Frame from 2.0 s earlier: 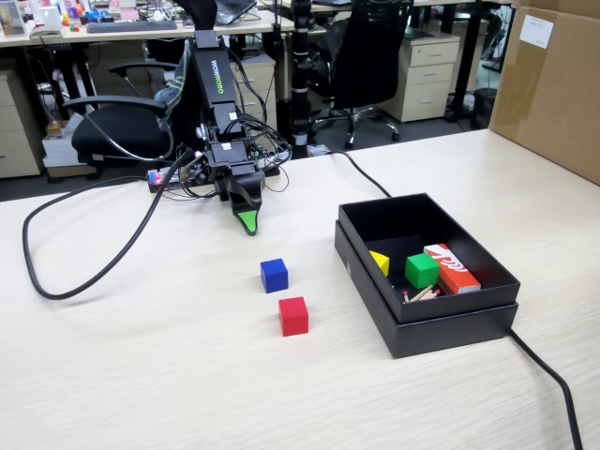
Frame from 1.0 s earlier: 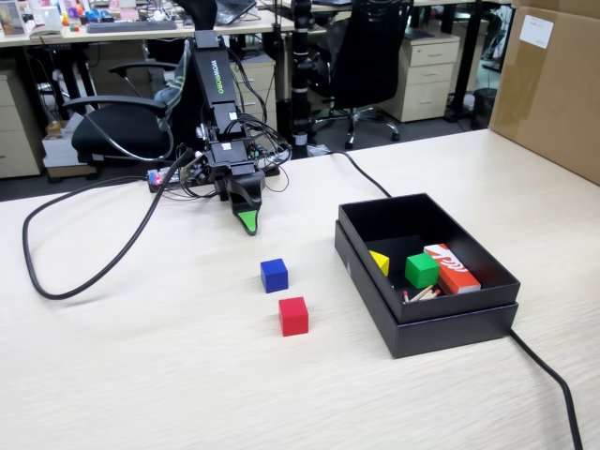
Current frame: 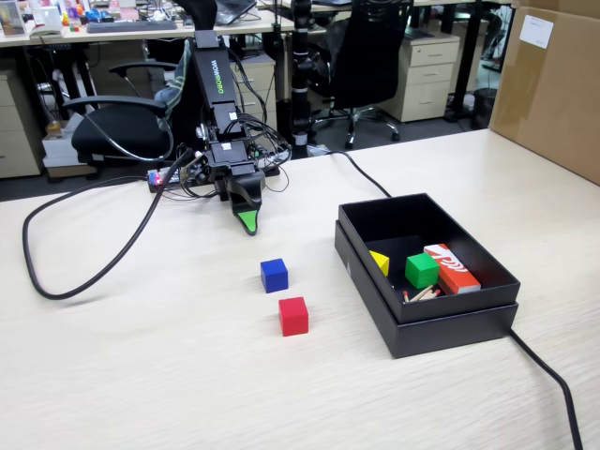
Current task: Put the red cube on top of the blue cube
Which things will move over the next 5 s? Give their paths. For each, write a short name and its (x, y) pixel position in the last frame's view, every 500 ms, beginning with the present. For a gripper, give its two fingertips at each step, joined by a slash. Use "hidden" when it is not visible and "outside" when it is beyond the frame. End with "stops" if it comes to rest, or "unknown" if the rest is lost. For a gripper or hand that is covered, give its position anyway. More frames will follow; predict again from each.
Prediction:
red cube: (293, 316) (293, 316) (293, 316) (293, 316) (293, 316) (293, 315) (292, 311) (292, 301) (292, 264) (280, 226) (276, 233)
black robot gripper: (252, 233)/(257, 208) (253, 227)/(258, 203) (258, 198)/(264, 179) (270, 197)/(278, 187) (282, 250)/(290, 254) (291, 294)/(299, 309) (290, 301)/(296, 318) (290, 301)/(294, 317) (289, 266)/(293, 280) (278, 230)/(281, 241) (274, 237)/(277, 250)

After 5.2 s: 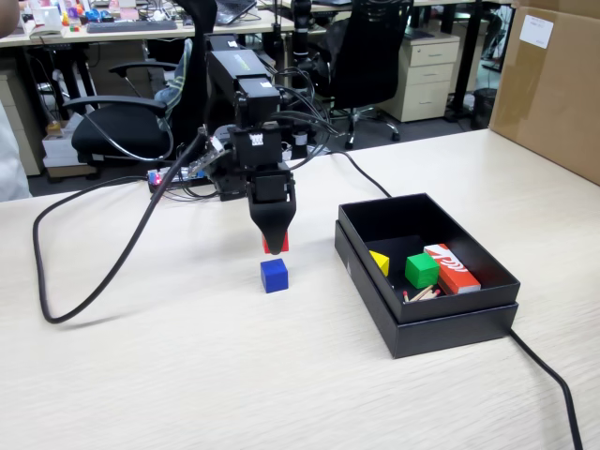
red cube: (275, 236) (271, 247) (270, 251) (271, 253) (272, 255) stops
black robot gripper: (273, 240)/(276, 253) (269, 251)/(271, 264) (268, 253)/(270, 266) (269, 256)/(271, 269) (270, 258)/(272, 273) (271, 258)/(276, 276) (258, 201)/(264, 203) (250, 215)/(256, 203) (245, 234)/(251, 214) stops

